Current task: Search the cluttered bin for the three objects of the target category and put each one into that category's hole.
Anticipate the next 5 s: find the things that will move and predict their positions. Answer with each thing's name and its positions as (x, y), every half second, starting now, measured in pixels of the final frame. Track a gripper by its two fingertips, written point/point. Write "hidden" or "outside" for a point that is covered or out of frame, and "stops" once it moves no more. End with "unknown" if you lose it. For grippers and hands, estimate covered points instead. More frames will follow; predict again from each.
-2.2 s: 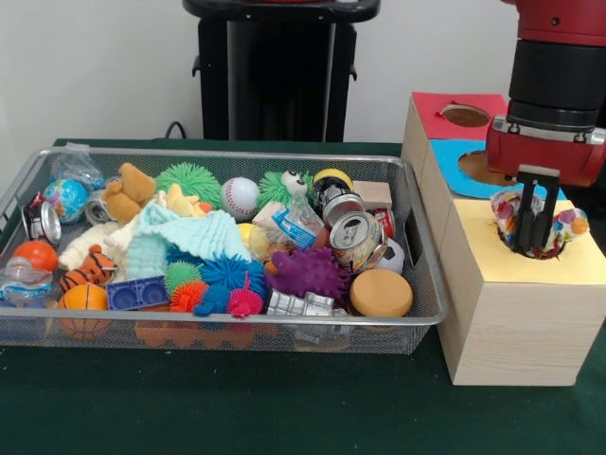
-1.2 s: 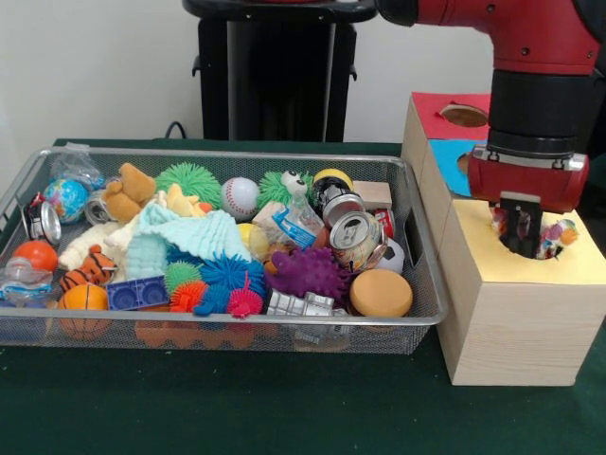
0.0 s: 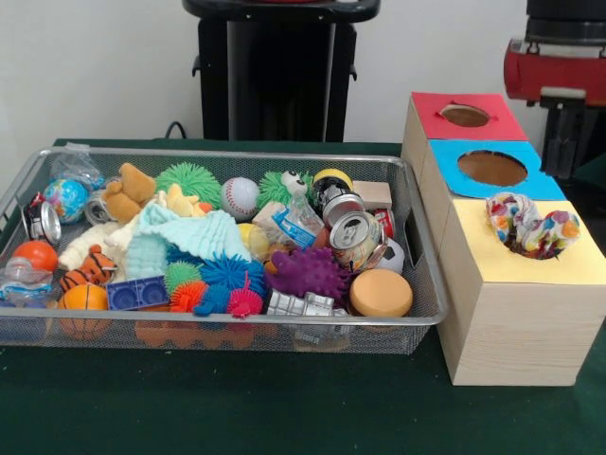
gripper: (550, 174)/(550, 174) (566, 127)/(566, 127) (530, 153)/(530, 153) (505, 195)/(505, 195) (540, 194)/(540, 194) (527, 201)/(527, 201) (499, 221)/(499, 221) (519, 221)/(519, 221) (528, 220)/(528, 220) (515, 245)/(515, 245) (513, 249)/(513, 249)

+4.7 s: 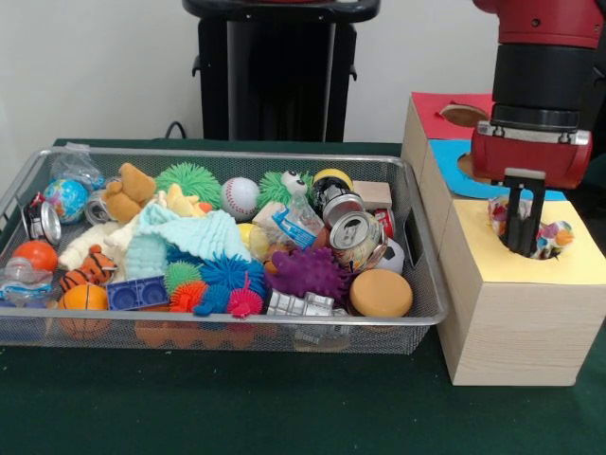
gripper: (512, 249)/(512, 249) (514, 249)/(514, 249) (514, 249)/(514, 249) (513, 251)/(513, 251) (513, 253)/(513, 253) (509, 255)/(509, 255) (514, 252)/(514, 252) (515, 252)/(515, 252) (519, 242)/(519, 242) (519, 214)/(519, 214) (525, 203)/(525, 203)

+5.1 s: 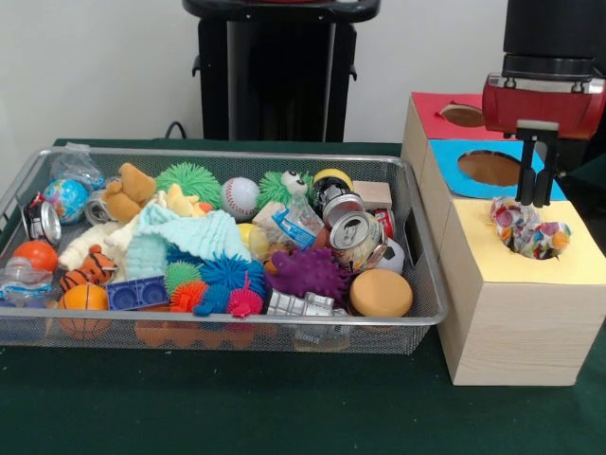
colorful polka-dot cloth: (529, 234) (529, 234) (531, 234) (533, 235) (533, 236) (532, 239) (531, 242) (530, 247) (528, 257) stops
gripper: (525, 203)/(525, 203) (518, 212)/(518, 212) (517, 219)/(517, 219) (533, 217)/(533, 217) (535, 225)/(535, 225) (532, 237)/(532, 237) (533, 244)/(533, 244) (530, 253)/(530, 253) (529, 274)/(529, 274) stops

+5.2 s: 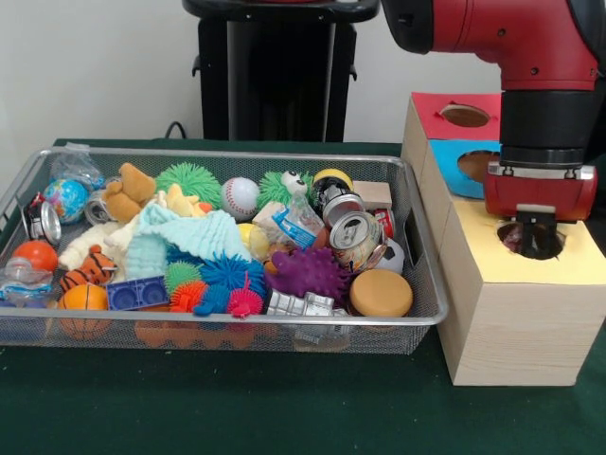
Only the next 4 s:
gripper: (530, 280)/(530, 280) (535, 284)/(535, 284) (533, 272)/(533, 272) (546, 199)/(546, 199) (585, 105)/(585, 105) (548, 42)/(548, 42) (412, 40)/(412, 40) (355, 54)/(355, 54) (377, 62)/(377, 62)

